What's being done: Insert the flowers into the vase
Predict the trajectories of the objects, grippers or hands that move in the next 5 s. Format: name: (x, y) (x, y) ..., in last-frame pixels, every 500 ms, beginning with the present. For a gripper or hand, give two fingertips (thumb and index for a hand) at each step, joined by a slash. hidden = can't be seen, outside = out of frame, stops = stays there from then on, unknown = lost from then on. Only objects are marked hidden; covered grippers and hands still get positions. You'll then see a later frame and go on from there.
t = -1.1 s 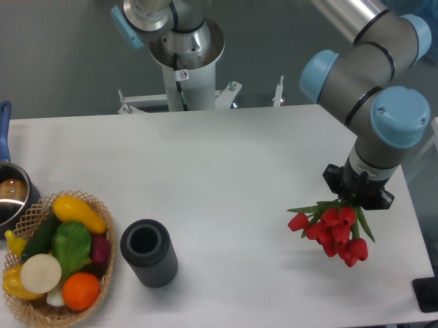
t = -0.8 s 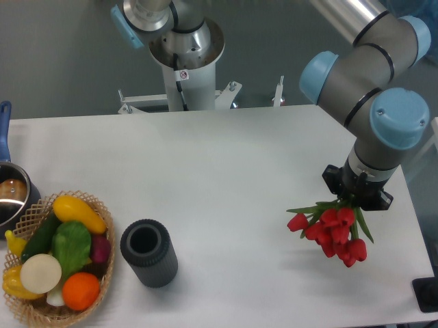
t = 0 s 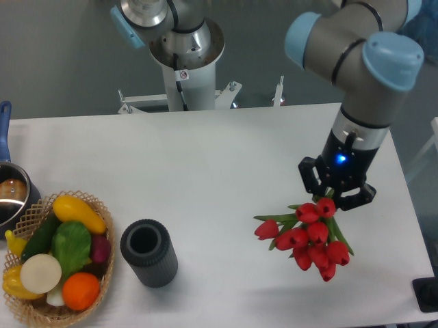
red tulip bouquet: (307, 236) (276, 243) (248, 239) (227, 219) (203, 190) (169, 188) (149, 204) (141, 214) (133, 226) (126, 239) (127, 240)
gripper: (319, 212)/(319, 212) (284, 229)/(284, 229) (254, 236)/(254, 236) (231, 223)/(231, 223) (205, 190)/(204, 190) (174, 195)/(173, 194) (156, 209)/(154, 207) (149, 215)/(148, 213) (146, 226)/(144, 224) (136, 236)/(134, 234) (136, 236)/(133, 232)

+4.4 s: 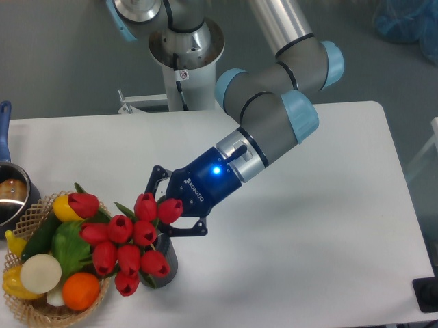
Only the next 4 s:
red tulip bouquet: (126, 239) (127, 240) (127, 241) (128, 243) (123, 239) (124, 239) (123, 240) (123, 223) (124, 172)
dark ribbed vase: (149, 253) (149, 253) (149, 253) (149, 253) (149, 253) (149, 253) (149, 253) (150, 239) (152, 198)
human hand: outside outside outside outside outside outside (123, 310)/(140, 310) (138, 268)/(186, 253) (138, 225)/(183, 211)
gripper: (136, 237)/(134, 235) (136, 236)/(134, 233) (136, 236)/(134, 233) (140, 240)/(137, 235) (147, 246)/(135, 228) (162, 244)/(145, 222) (211, 235)/(178, 200) (278, 215)/(238, 192) (358, 185)/(312, 172)

